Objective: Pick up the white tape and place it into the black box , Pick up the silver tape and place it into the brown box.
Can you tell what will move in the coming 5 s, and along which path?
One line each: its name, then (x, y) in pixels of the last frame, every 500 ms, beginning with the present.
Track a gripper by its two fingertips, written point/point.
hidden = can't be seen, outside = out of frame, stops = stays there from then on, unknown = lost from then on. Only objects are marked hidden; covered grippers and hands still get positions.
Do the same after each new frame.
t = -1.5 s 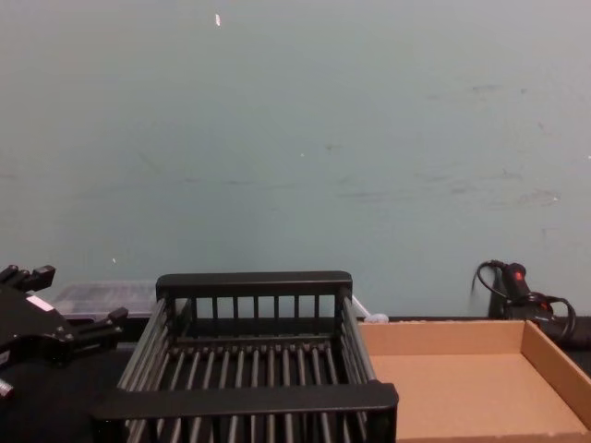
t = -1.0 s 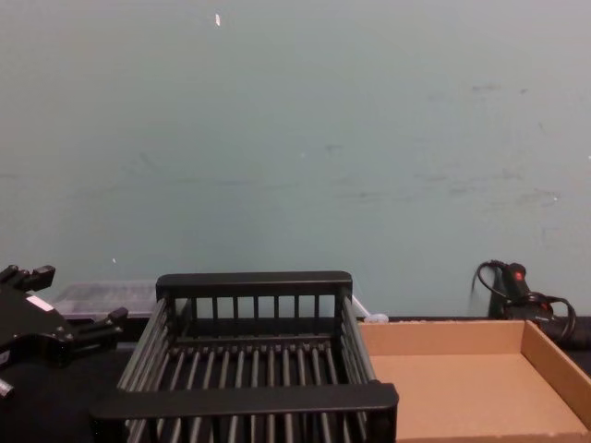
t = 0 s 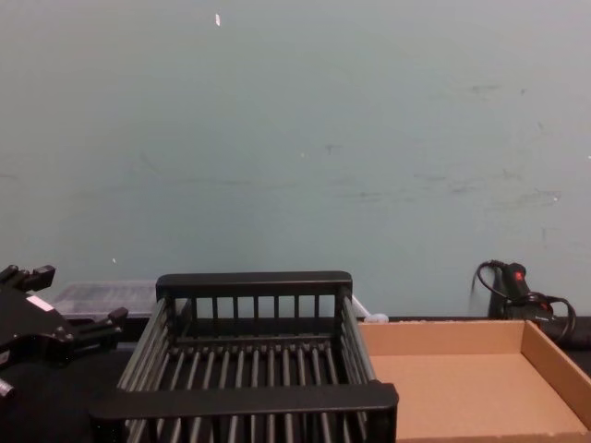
white tape roll: hidden hidden hidden (583, 431) (560, 393) (486, 344) (409, 316) (354, 298) (328, 293) (330, 304) (326, 330)
right gripper: outside outside outside outside (572, 354)/(577, 345) (504, 317)/(509, 309) (426, 291)/(432, 282) (371, 272)/(379, 264) (345, 267)/(353, 258) (346, 268)/(358, 256) (345, 270)/(373, 248)

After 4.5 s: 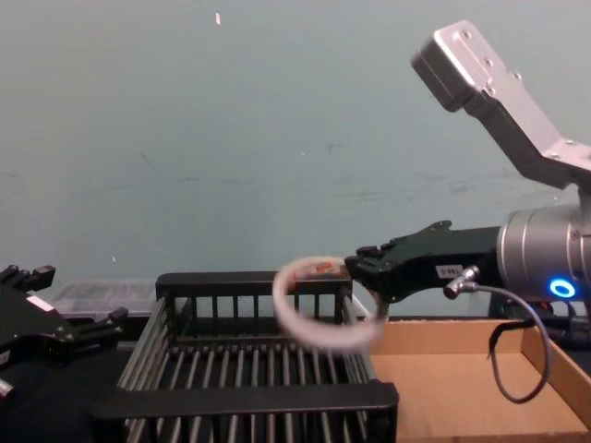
white tape roll: (330, 304) (326, 330) (322, 356) (319, 382) stops
right gripper: (346, 268)/(358, 256) (345, 270)/(373, 248) (344, 273)/(388, 241) (344, 276)/(403, 234) (410, 326)/(473, 284) (476, 376)/(544, 334) (520, 420)/(588, 387) (528, 440)/(589, 422) outside outside outside

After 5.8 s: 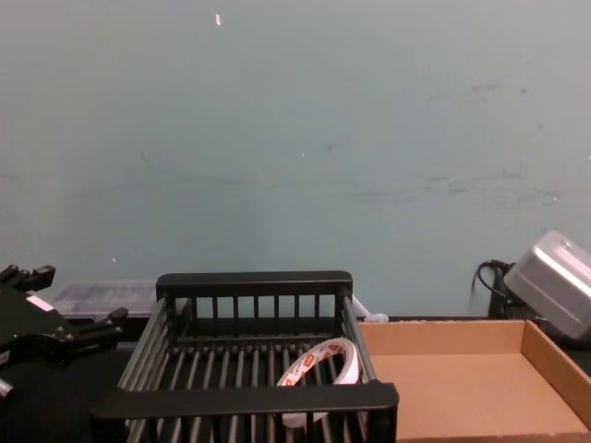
silver tape roll: hidden hidden hidden hidden hidden hidden (510, 340) (512, 372) (513, 405) stops
right gripper: outside outside outside outside outside outside (515, 318)/(525, 309) (503, 323)/(535, 305) (490, 328)/(545, 301) (499, 307)/(566, 275) (538, 314)/(585, 283)

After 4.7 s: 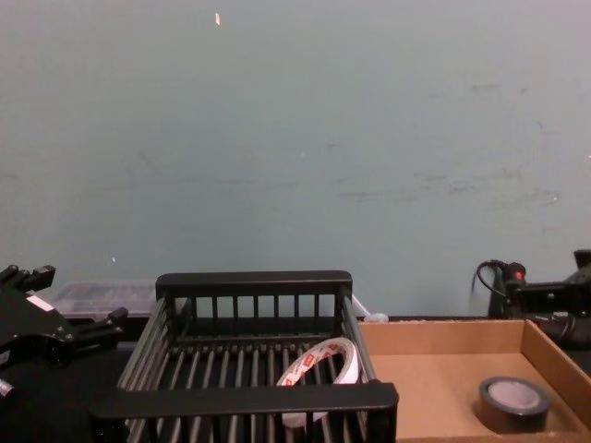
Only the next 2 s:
right gripper: (508, 293)/(577, 258) (559, 329)/(589, 300) (564, 334)/(589, 308) (570, 340)/(589, 316) (574, 344)/(589, 323)

